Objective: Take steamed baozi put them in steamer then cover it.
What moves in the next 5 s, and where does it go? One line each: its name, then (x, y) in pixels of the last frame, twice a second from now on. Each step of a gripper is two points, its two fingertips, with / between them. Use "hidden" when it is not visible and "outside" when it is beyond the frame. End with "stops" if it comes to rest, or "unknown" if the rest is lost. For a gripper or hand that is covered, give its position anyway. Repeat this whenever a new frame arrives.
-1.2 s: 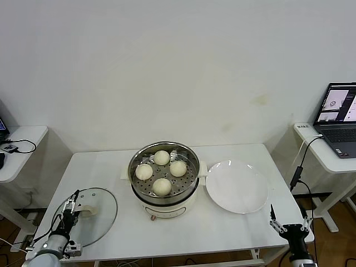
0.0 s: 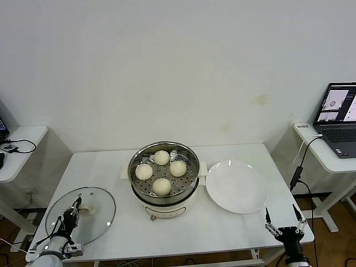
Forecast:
glass lid with cream handle: (81, 216) (70, 204) (79, 181) (110, 169) (141, 166) (159, 166) (164, 168) stops
robot's left gripper: (80, 196)/(81, 199) (66, 186)/(67, 188) (60, 157)/(61, 158) (103, 147)/(104, 148) (139, 143)/(139, 144) (157, 142)/(157, 144) (164, 145)/(164, 147) (165, 147)/(165, 149) (163, 143)/(164, 153) (154, 147)/(160, 164) (114, 166)/(136, 179)
robot's right gripper: (295, 206)/(269, 208) (291, 205)/(265, 208) (287, 204)/(262, 207) (282, 204)/(258, 207) (274, 207)/(250, 210) (272, 209)/(248, 211) (274, 210)/(250, 213) (272, 210)/(248, 214) (271, 211)/(247, 214) (269, 210)/(246, 214) (263, 211)/(240, 216)

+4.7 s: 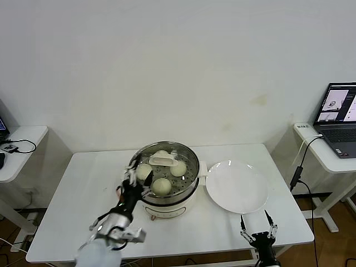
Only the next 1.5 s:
robot's left gripper: (145, 152)/(155, 168) (89, 180)/(117, 186) (68, 207)/(96, 205) (65, 216)/(92, 213)
robot's right gripper: (267, 211)/(244, 215) (260, 212)/(237, 217) (260, 213)/(237, 219) (255, 211)/(232, 218)

